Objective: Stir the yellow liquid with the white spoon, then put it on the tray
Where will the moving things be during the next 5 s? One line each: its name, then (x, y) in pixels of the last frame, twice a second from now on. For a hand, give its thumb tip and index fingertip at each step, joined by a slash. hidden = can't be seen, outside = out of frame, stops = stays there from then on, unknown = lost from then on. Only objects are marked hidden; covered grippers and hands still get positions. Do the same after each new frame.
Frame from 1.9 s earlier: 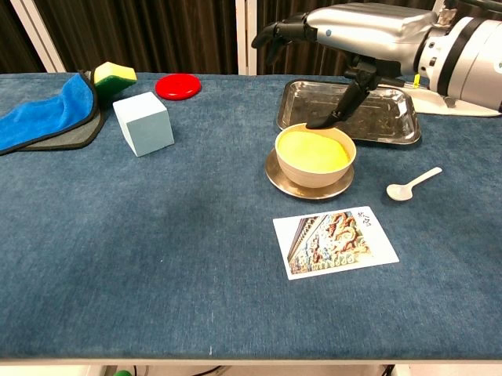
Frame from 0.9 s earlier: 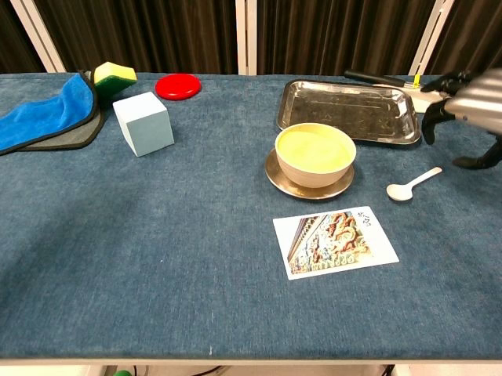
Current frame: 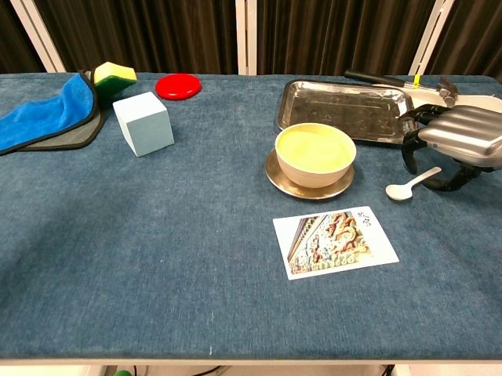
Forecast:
white plastic spoon: (410, 185) (413, 185) (416, 169) (412, 146) (383, 119) (339, 130) (315, 140) stops
silver five-fingered robot hand: (424, 183)/(414, 172) (424, 183)/(421, 175) (429, 169)/(426, 160) (425, 147)/(422, 137) (399, 119)/(396, 108) (356, 126)/(348, 117) (333, 131)/(311, 115) (337, 131)/(318, 117) (332, 135)/(318, 125) (327, 137)/(317, 129) (324, 137)/(317, 131)

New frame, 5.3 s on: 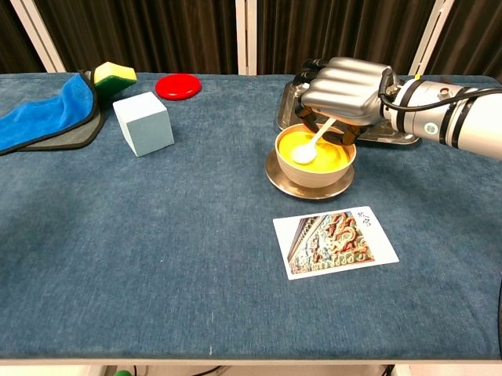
white plastic spoon: (313, 143) (311, 139) (312, 132) (320, 123) (331, 112) (332, 128) (325, 131) (319, 131) (325, 123) (323, 132) (312, 138)
silver five-fingered robot hand: (323, 136)/(317, 131) (322, 133)/(316, 127) (325, 128)/(317, 121) (335, 116)/(327, 109) (348, 101)/(340, 94) (348, 110)/(340, 104) (338, 113)/(331, 108) (331, 113)/(324, 110) (341, 104)/(333, 100) (334, 112)/(327, 109) (322, 122)/(314, 119)

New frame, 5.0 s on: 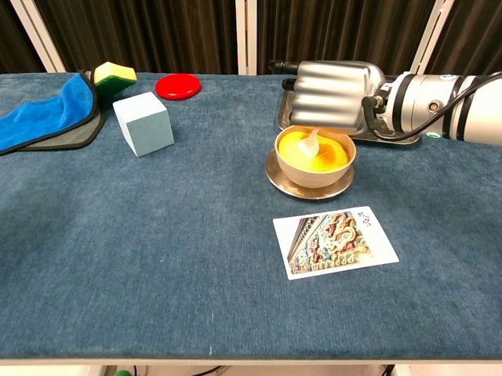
white plastic spoon: (312, 138) (314, 119) (326, 114) (324, 130) (310, 123) (314, 111) (319, 113) (317, 116) (316, 117) (320, 110) (329, 100)
silver five-fingered robot hand: (322, 122)/(314, 119) (326, 100)/(319, 96) (337, 95)/(330, 92) (331, 113)/(324, 110) (318, 105)/(310, 102) (321, 93)/(313, 91) (324, 96)/(316, 94) (323, 99)/(315, 97) (323, 99)/(315, 97) (333, 95)/(325, 91) (348, 91)/(340, 84)

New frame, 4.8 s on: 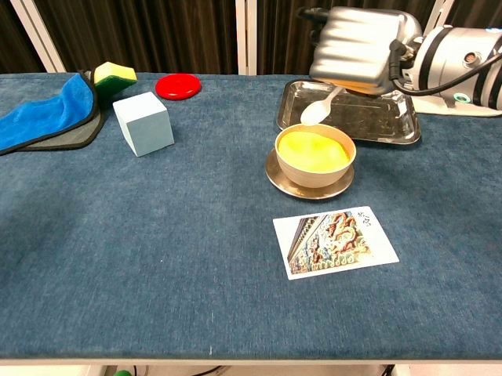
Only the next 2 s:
white plastic spoon: (325, 104) (335, 94) (342, 87) (342, 113) (342, 124)
silver five-fingered robot hand: (344, 90)/(336, 85) (354, 93)/(346, 83) (362, 89)/(354, 79) (360, 116)/(346, 96) (398, 101)/(373, 65)

